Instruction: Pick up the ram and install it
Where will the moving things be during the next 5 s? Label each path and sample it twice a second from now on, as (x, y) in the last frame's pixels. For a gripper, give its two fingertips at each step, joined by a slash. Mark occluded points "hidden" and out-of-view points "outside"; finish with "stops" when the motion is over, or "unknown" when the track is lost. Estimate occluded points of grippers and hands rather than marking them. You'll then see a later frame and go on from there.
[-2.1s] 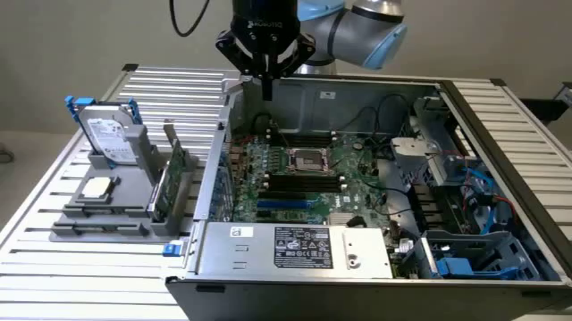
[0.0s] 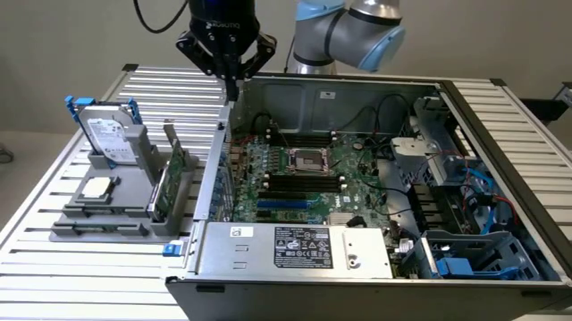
gripper: (236, 97)/(235, 97) (221, 97)/(220, 97) (205, 98)/(205, 98) (190, 98)/(190, 98) (175, 98)/(174, 98) (159, 99)/(159, 99) (144, 100)/(144, 100) (130, 103)/(129, 103) (116, 108)/(116, 108) (106, 113)/(105, 113) (97, 119)/(97, 119)

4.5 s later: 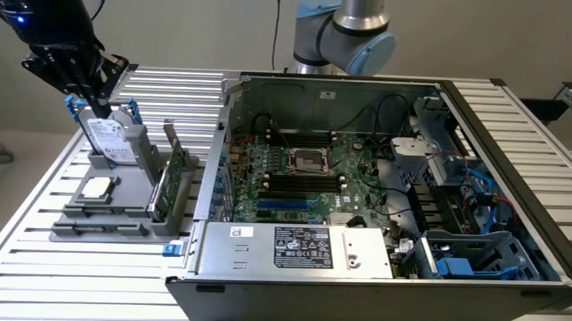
gripper: (106, 113)/(105, 113) (97, 119)/(97, 119) (89, 125)/(88, 125) (80, 132)/(80, 131) (71, 138)/(70, 138) stops

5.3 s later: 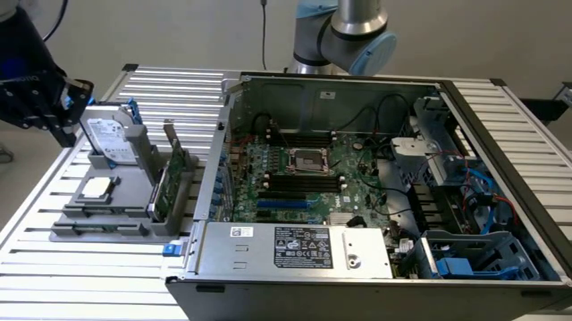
gripper: (70, 142)/(69, 142) (69, 143)/(69, 143) (68, 145)/(67, 145) (66, 148)/(66, 148) (68, 150)/(68, 150) (71, 151)/(71, 151) (73, 153)/(72, 153) (74, 154)/(74, 155) (76, 156)/(75, 156) stops

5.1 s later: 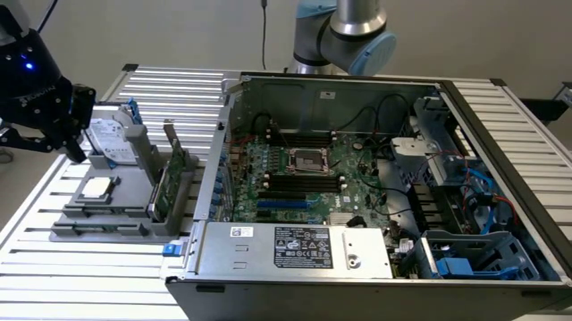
gripper: (78, 158)/(78, 159) (80, 160)/(79, 160) (80, 161)/(80, 161) (79, 161)/(79, 162) (78, 162)/(77, 162) (77, 163)/(76, 163) (78, 161)/(75, 166) (82, 159)/(73, 173) (84, 164)/(76, 177) (86, 169)/(78, 182) (87, 174)/(79, 188)

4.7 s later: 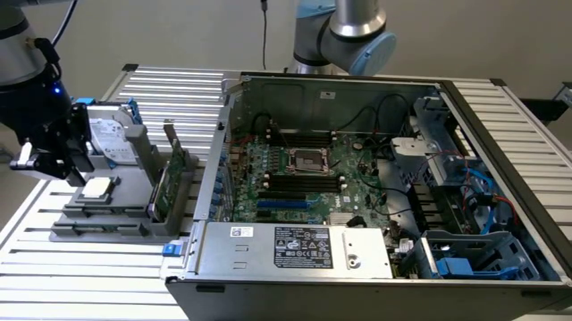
gripper: (86, 171)/(79, 184) (87, 178)/(79, 191) (86, 187)/(78, 201) (85, 197)/(78, 211) (90, 202)/(82, 217) (96, 206)/(89, 221) (100, 210)/(93, 224) (102, 213)/(95, 227) (104, 216)/(98, 230) (106, 219)/(100, 233) (108, 221)/(102, 235)

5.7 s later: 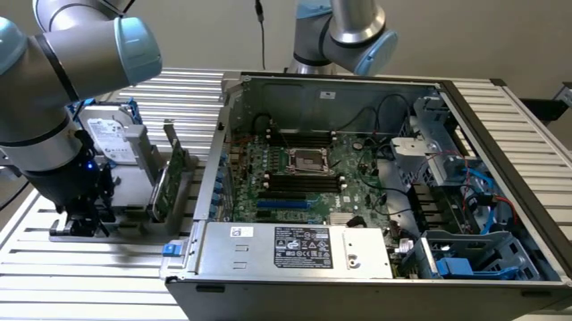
green RAM stick: (100, 229) (100, 229) (100, 229) (100, 228) (100, 227) (101, 225) (101, 224) (99, 221) (95, 215) (91, 209) (87, 203)
gripper: (108, 222)/(102, 236) (107, 222)/(101, 236) (107, 222)/(101, 236) (105, 226)/(103, 232) (105, 228)/(104, 230) (105, 226)/(104, 229) (105, 224)/(105, 226) (103, 220)/(102, 222) (99, 215)/(98, 217) (94, 208)/(93, 210) (88, 200)/(87, 202)

